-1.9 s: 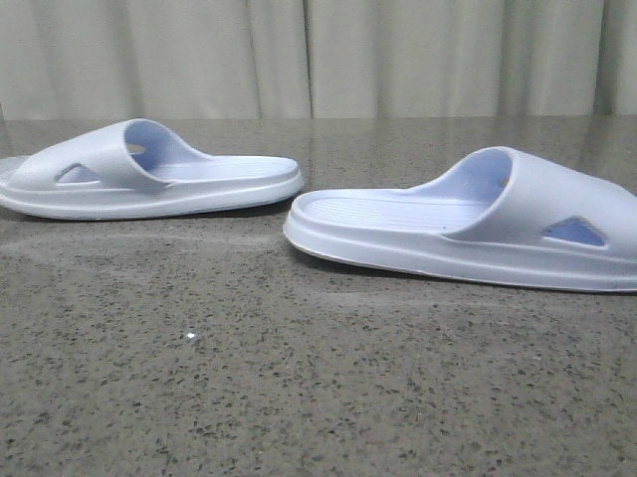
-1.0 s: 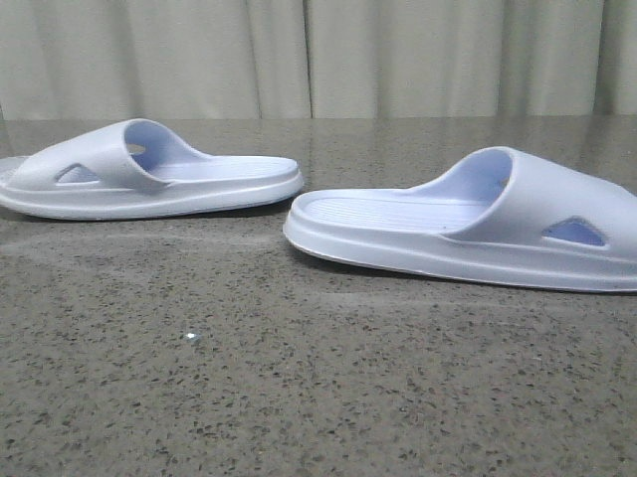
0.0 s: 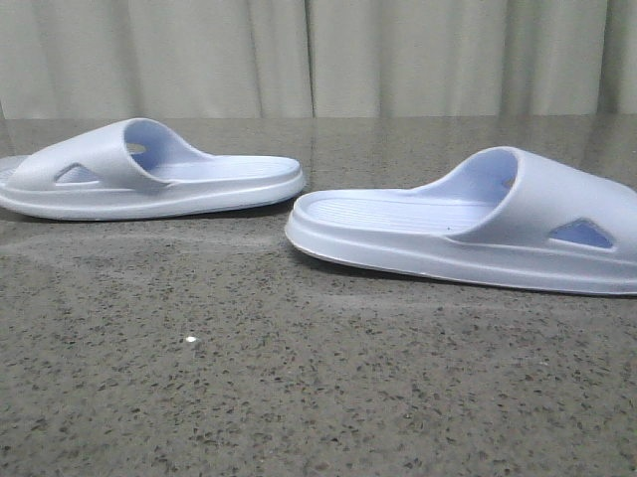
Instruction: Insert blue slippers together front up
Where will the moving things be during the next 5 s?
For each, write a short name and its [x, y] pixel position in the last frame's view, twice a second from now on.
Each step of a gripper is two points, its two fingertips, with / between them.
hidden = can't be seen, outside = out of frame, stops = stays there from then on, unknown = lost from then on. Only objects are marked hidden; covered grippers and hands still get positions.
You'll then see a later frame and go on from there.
light blue slipper: [147, 177] [147, 177] [147, 177] [147, 177] [147, 177] [147, 177] [147, 177] [142, 167] [128, 141] [107, 103] [118, 73]
light blue slipper: [485, 229] [485, 229] [484, 228] [482, 228] [476, 228] [475, 228] [475, 228] [472, 221] [464, 206] [450, 137] [428, 33]
left gripper: outside outside outside outside outside outside [19, 127]/[0, 170] [30, 140]/[0, 180] outside outside outside
right gripper: outside outside outside outside outside outside outside outside outside [614, 108]/[635, 135] [598, 23]/[628, 49]

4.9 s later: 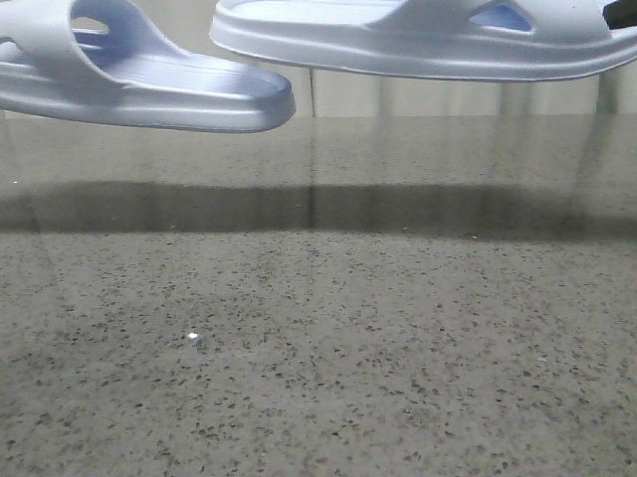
light blue slipper: [113, 73] [136, 77] [142, 109] [152, 126] [168, 121] [181, 124] [178, 165] [177, 190] stops
light blue slipper: [433, 28] [410, 56] [342, 77] [304, 89] [314, 88] [318, 93] [302, 123] [290, 139] stops
left gripper: outside outside outside [15, 26]/[4, 60] [34, 36]/[13, 67] [51, 54]/[20, 81] [54, 99]/[23, 126] outside outside outside outside
right gripper: [604, 17]/[633, 44] [571, 48]/[607, 72] [500, 65]/[536, 85] [455, 69]/[491, 89] [448, 54]/[488, 78] [450, 38]/[488, 66] [483, 21]/[505, 55] [508, 24]/[520, 60] outside outside outside

